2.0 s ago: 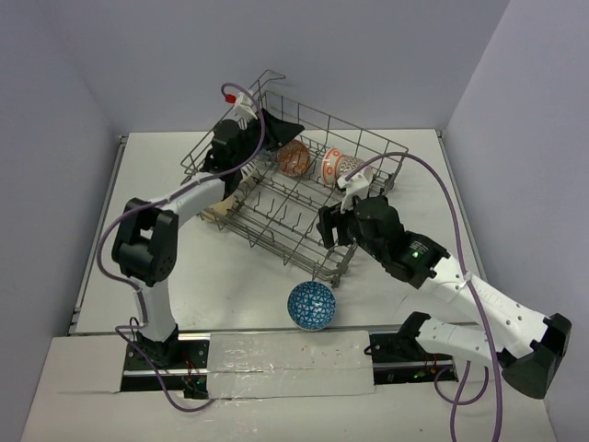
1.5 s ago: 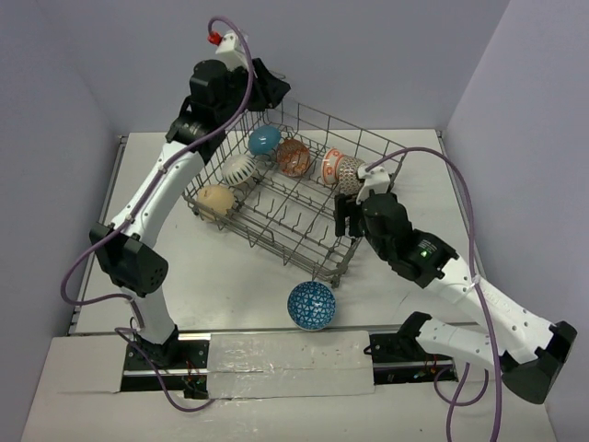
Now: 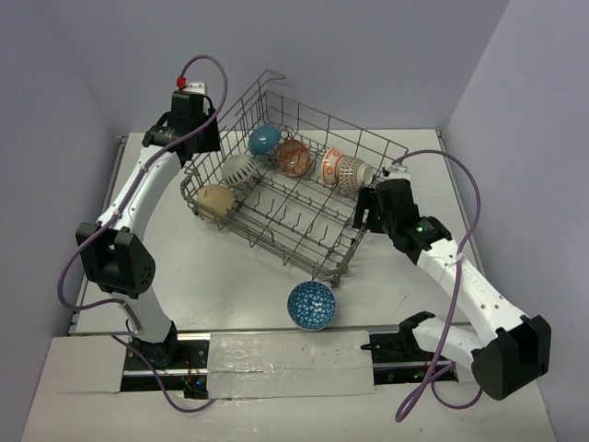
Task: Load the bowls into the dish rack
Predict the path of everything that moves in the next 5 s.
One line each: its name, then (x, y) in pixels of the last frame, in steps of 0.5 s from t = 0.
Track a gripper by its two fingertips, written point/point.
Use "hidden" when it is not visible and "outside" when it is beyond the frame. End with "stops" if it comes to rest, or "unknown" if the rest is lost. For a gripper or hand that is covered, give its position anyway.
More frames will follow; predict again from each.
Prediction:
bowl with orange inside and blue zigzag outside: (294, 157) (294, 158) (294, 158) (292, 157) (291, 157) (291, 157) (291, 157) (291, 156) (290, 156) (286, 156) (276, 159)
plain blue bowl: (264, 140) (265, 141) (264, 141) (262, 141) (261, 141) (260, 141) (260, 141) (260, 141) (260, 141) (255, 143) (243, 149)
white bowl with dark stripes: (239, 170) (240, 171) (240, 172) (239, 172) (239, 172) (238, 172) (238, 172) (238, 172) (237, 173) (235, 176) (228, 183)
tan bowl: (215, 203) (216, 204) (218, 205) (219, 206) (219, 206) (218, 206) (218, 206) (218, 206) (219, 207) (218, 211) (216, 221)
white bowl with orange band: (333, 167) (334, 167) (334, 166) (333, 163) (333, 162) (332, 162) (332, 162) (332, 161) (331, 161) (328, 160) (319, 158)
brown lattice-patterned bowl: (353, 175) (354, 175) (355, 174) (354, 171) (353, 171) (352, 170) (352, 170) (352, 170) (352, 168) (349, 166) (340, 162)
robot's left gripper: (194, 144)/(213, 142) (198, 143)/(204, 143) (200, 147)/(203, 147) (212, 174)/(212, 174) (202, 165)/(214, 164) (185, 162)/(200, 160) (175, 168)/(191, 165) (188, 167)/(191, 166) (186, 167)/(192, 166) (186, 170)/(192, 169) (181, 187)/(186, 186)
robot's right gripper: (356, 215)/(383, 219) (357, 223)/(384, 226) (364, 221)/(371, 222) (366, 217)/(372, 218) (365, 217)/(372, 218) (365, 217)/(372, 218) (365, 217)/(372, 218) (364, 217)/(371, 218) (365, 216)/(372, 216) (368, 215)/(374, 215) (368, 206)/(372, 206)

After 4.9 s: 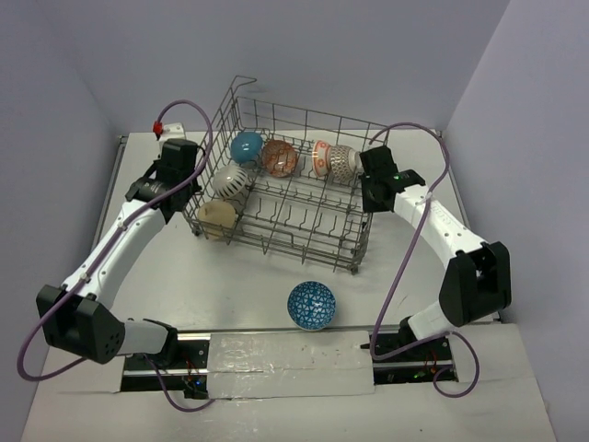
bowl with orange inside and blue zigzag outside: (279, 158) (268, 160) (258, 162) (251, 163) stops
plain blue bowl: (247, 147) (235, 153) (223, 159) (215, 162) (215, 162) (215, 162) (215, 162) hidden hidden (215, 162) (215, 162)
white bowl with dark stripes: (230, 181) (224, 188) (218, 195) (214, 200) stops
tan bowl: (216, 218) (216, 227) (216, 235) (216, 240) stops
white bowl with orange band: (322, 158) (312, 156) (301, 153) (294, 152) stops
brown lattice-patterned bowl: (343, 163) (332, 158) (322, 153) (315, 150) stops
robot's left gripper: (182, 183)/(188, 181) (181, 198)/(184, 198) (182, 209)/(184, 209) (181, 211)/(183, 210) (180, 211)/(194, 208) (180, 193)/(203, 188) (194, 141)/(220, 133) (262, 135)/(281, 123) (182, 128)/(199, 109) (156, 162)/(177, 146) (169, 175)/(193, 162)
robot's right gripper: (368, 208)/(373, 208) (367, 194)/(370, 194) (361, 182)/(362, 182) (360, 181)/(361, 181) (354, 182)/(361, 181) (340, 181)/(363, 178) (348, 156)/(376, 155) (349, 180)/(373, 178) (314, 134)/(324, 130) (267, 139)/(280, 128) (256, 138)/(271, 124)

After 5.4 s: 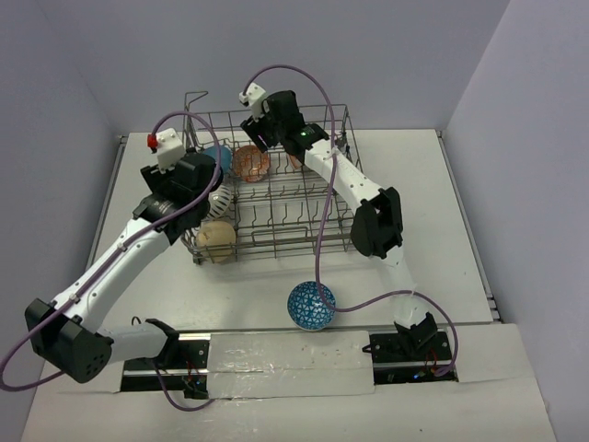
grey wire dish rack: (275, 185) (275, 185) (276, 185) (278, 183) (279, 185) (280, 186) (281, 189) (281, 189) (282, 190) stops
plain blue bowl: (215, 162) (215, 163) (214, 164) (214, 166) (215, 168) (215, 169) (216, 170) (217, 171) stops
white bowl with dark stripes: (214, 200) (215, 201) (215, 203) (218, 203) (219, 205) (220, 207) (221, 208) (221, 208) (222, 210) stops
tan bowl: (216, 240) (217, 241) (219, 243) (224, 244) (227, 246) (227, 247) (228, 250) (228, 250) (228, 251) stops
robot's left gripper: (161, 185)/(188, 172) (171, 190)/(180, 186) (179, 192)/(183, 191) (186, 193)/(188, 193) (192, 196)/(193, 196) (193, 199)/(194, 198) (193, 201)/(194, 201) (193, 201)/(194, 201) (194, 203)/(195, 203) (195, 206)/(196, 206) (195, 218)/(205, 219)
robot's right gripper: (253, 138)/(269, 123) (259, 140)/(274, 124) (261, 145)/(277, 130) (262, 145)/(277, 130) (260, 147)/(275, 131) (259, 148)/(274, 131) (262, 151)/(268, 143) (265, 157)/(269, 151) (263, 158)/(268, 152) (263, 158)/(269, 151) (263, 158)/(265, 156)

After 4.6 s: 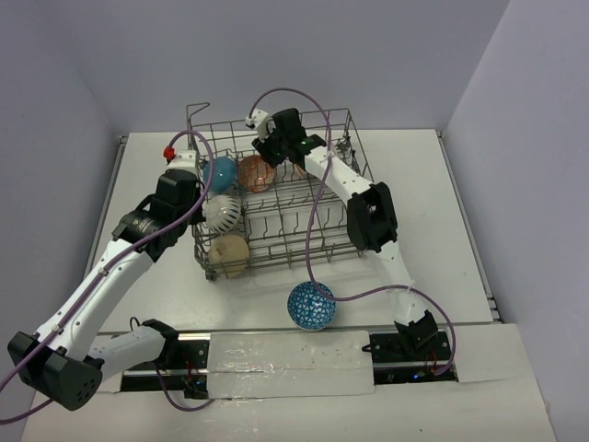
bowl with orange inside and blue zigzag outside: (257, 173) (257, 173) (257, 173) (262, 173) (267, 172) (265, 165) (267, 149) (272, 145) (276, 142) (280, 155) (282, 182)
plain blue bowl: (220, 174) (220, 174) (221, 174) (226, 172) (232, 170) stops
brown lattice-patterned bowl: hidden hidden (323, 157) (329, 159) (335, 162) stops
robot's left gripper: (195, 207)/(196, 207) (195, 218)/(206, 219) (195, 219)/(206, 219) (196, 208)/(210, 207) (197, 200)/(210, 199) (199, 196)/(212, 194) (200, 195)/(213, 193) (200, 194)/(213, 192) (197, 194)/(210, 191) (196, 198)/(210, 195) (194, 200)/(208, 198)
robot's right gripper: (263, 159)/(269, 151) (264, 158)/(265, 156) (265, 158)/(266, 157) (273, 161)/(274, 160) (276, 158)/(277, 157) (277, 155)/(277, 154) (282, 139)/(282, 138) (290, 140)/(290, 140) (297, 128)/(297, 128) (300, 146)/(300, 146) (299, 170)/(299, 170)

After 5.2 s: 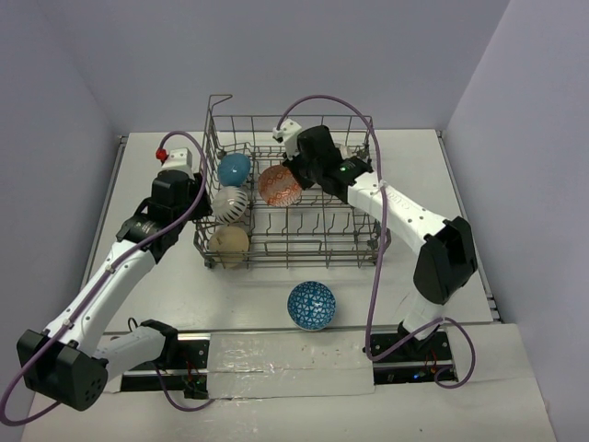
bowl with orange inside and blue zigzag outside: (280, 186) (278, 194) (278, 194) (278, 205) (278, 207) (278, 201) stops
robot's left gripper: (195, 201)/(209, 198) (195, 202)/(209, 200) (195, 202)/(209, 200) (195, 202)/(209, 200) (197, 202)/(211, 200) (198, 202)/(212, 201) (198, 202)/(212, 201) (197, 204)/(212, 204) (210, 169)/(227, 170) (266, 168)/(279, 171) (287, 188)/(299, 193)
robot's right gripper: (296, 173)/(296, 173) (293, 182)/(293, 182) (294, 185)/(294, 185) (293, 194)/(293, 194) (293, 195)/(294, 194) (295, 197)/(300, 193) (295, 196)/(305, 189) (301, 178)/(312, 170) (320, 179)/(335, 172) (345, 191)/(366, 188) (356, 195)/(380, 194)

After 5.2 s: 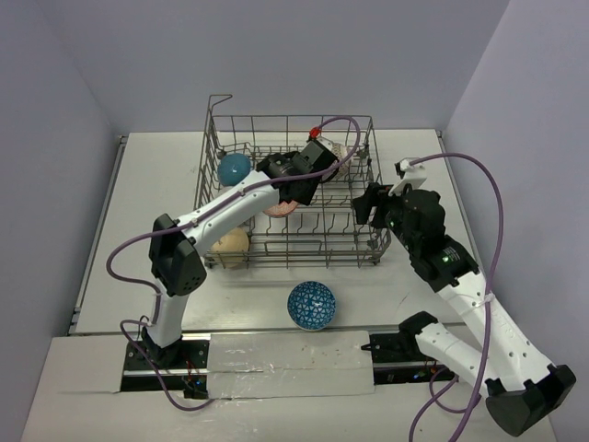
bowl with orange inside and blue zigzag outside: (278, 198) (278, 198) (278, 198) (278, 198) (277, 195) (272, 186) (256, 159) (239, 131) (253, 122) (270, 128) (284, 135)
robot's left gripper: (290, 189)/(302, 195) (292, 199)/(303, 204) (292, 197)/(301, 201) (293, 202)/(298, 204) (291, 201)/(296, 203) (296, 199)/(296, 199) (294, 195)/(294, 195) (260, 134)/(260, 134) (273, 115)/(273, 115) (281, 125)/(281, 125) (286, 126)/(286, 126)

